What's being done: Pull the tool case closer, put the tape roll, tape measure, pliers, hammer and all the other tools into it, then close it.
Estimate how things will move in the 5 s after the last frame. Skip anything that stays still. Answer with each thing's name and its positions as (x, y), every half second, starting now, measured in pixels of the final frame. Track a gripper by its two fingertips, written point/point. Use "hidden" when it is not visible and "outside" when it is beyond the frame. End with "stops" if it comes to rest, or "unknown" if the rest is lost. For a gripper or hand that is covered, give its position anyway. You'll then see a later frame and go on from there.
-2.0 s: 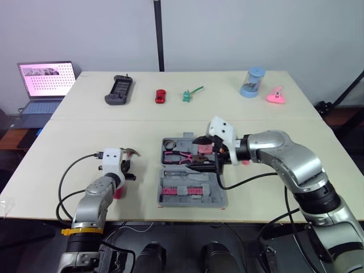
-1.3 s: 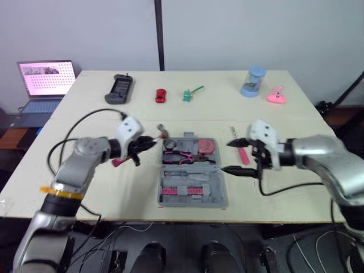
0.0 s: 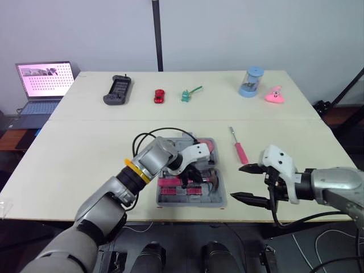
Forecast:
left gripper: (201, 178)/(203, 182) (201, 179)/(204, 183) (203, 178)/(205, 182) (199, 172)/(203, 180) (191, 165)/(196, 174) (190, 171)/(191, 174) (189, 176)/(190, 179) (191, 177)/(192, 180) (180, 172)/(184, 178) (148, 154)/(159, 170) (97, 165)/(115, 176)
right gripper: (238, 169)/(230, 195) (237, 169)/(228, 194) (236, 168)/(227, 193) (237, 168)/(229, 192) (238, 166)/(230, 191) (236, 165)/(229, 190) (235, 165)/(228, 190) (235, 166)/(228, 190) (246, 164)/(237, 186) (272, 157)/(258, 174) (312, 165)/(294, 175)

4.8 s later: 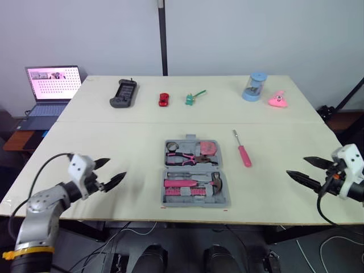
pink-handled screwdriver: (243, 151) (243, 151) (243, 151) (240, 150) (240, 150) (239, 149) (240, 148) (244, 168) (244, 177) (244, 183) (243, 182)
left gripper: (110, 159)/(127, 172) (77, 173)/(96, 181) (118, 157)/(127, 175) (155, 144)/(159, 167) (155, 142)/(163, 166) (145, 144)/(159, 167) (141, 149)/(157, 171) (159, 151)/(170, 176) (165, 156)/(174, 181) (166, 161)/(175, 187) (156, 165)/(167, 189)
right gripper: (303, 158)/(286, 171) (325, 175)/(306, 181) (286, 170)/(269, 182) (270, 167)/(249, 178) (257, 141)/(238, 152) (250, 139)/(232, 144) (243, 143)/(234, 144) (243, 162)/(236, 163) (251, 164)/(240, 166) (262, 161)/(244, 165) (257, 173)/(242, 167)

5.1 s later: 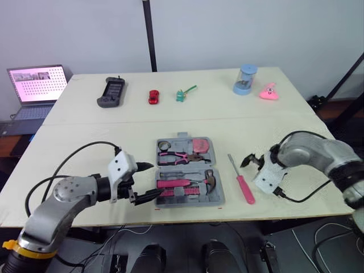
pink-handled screwdriver: (242, 182) (241, 182) (255, 180) (259, 180) (256, 179) (255, 179) (258, 181) (251, 178) (222, 172) (206, 193) (193, 197)
left gripper: (154, 165)/(165, 189) (148, 165)/(160, 188) (149, 165)/(161, 189) (151, 164)/(161, 187) (154, 165)/(163, 189) (154, 160)/(163, 186) (155, 162)/(163, 188) (153, 164)/(161, 189) (145, 170)/(154, 194) (139, 187)/(148, 213) (132, 191)/(142, 216)
right gripper: (254, 178)/(240, 167) (239, 179)/(234, 177) (254, 178)/(255, 179) (256, 175)/(251, 181) (254, 168)/(238, 180) (257, 169)/(241, 180) (257, 176)/(252, 180) (249, 174)/(244, 178) (221, 170)/(217, 175) (202, 190)/(201, 196) (191, 194)/(189, 199)

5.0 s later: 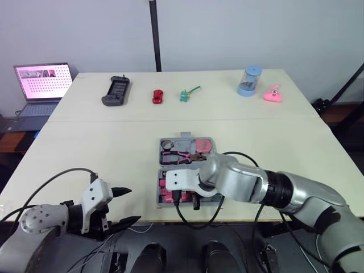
pink-handled hammer: (189, 183) hidden hidden (185, 183) (185, 183) (188, 183) (188, 183) (188, 183) (188, 185) (188, 192) (188, 194)
pink-handled screwdriver: (193, 197) (185, 198) (184, 198) (183, 199) (183, 199) (185, 199) (185, 198) (185, 199) (184, 202) (185, 210) (185, 212)
grey tool case: (191, 173) (191, 173) (189, 173) (187, 173) (187, 173) (189, 173) (190, 173) (190, 173) (189, 175) (190, 182) (191, 183)
left gripper: (132, 191)/(142, 216) (132, 192)/(142, 218) (135, 184)/(144, 209) (137, 176)/(146, 200) (135, 172)/(143, 196) (131, 168)/(141, 188) (142, 169)/(145, 174) (158, 168)/(159, 169) (161, 169)/(162, 170) (161, 174)/(163, 176) (162, 178)/(163, 180)
right gripper: (191, 194)/(189, 199) (185, 195)/(184, 200) (183, 193)/(182, 197) (181, 192)/(181, 194) (178, 194)/(178, 196) (205, 167)/(204, 169) (220, 163)/(220, 165) (214, 165)/(214, 166) (213, 168)/(212, 169) (215, 175)/(214, 176) (223, 168)/(218, 172)

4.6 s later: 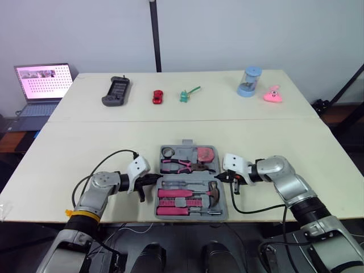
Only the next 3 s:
left gripper: (162, 175)/(163, 177) (162, 179)/(163, 180) (163, 182)/(164, 184) (174, 190)/(175, 193) (181, 196)/(182, 199) (167, 190)/(167, 192) (148, 179)/(148, 181)
right gripper: (215, 176)/(214, 177) (225, 165)/(219, 171) (234, 155)/(224, 164) (219, 152)/(213, 158) (204, 147)/(202, 149) (204, 139)/(202, 143) (208, 140)/(205, 146)

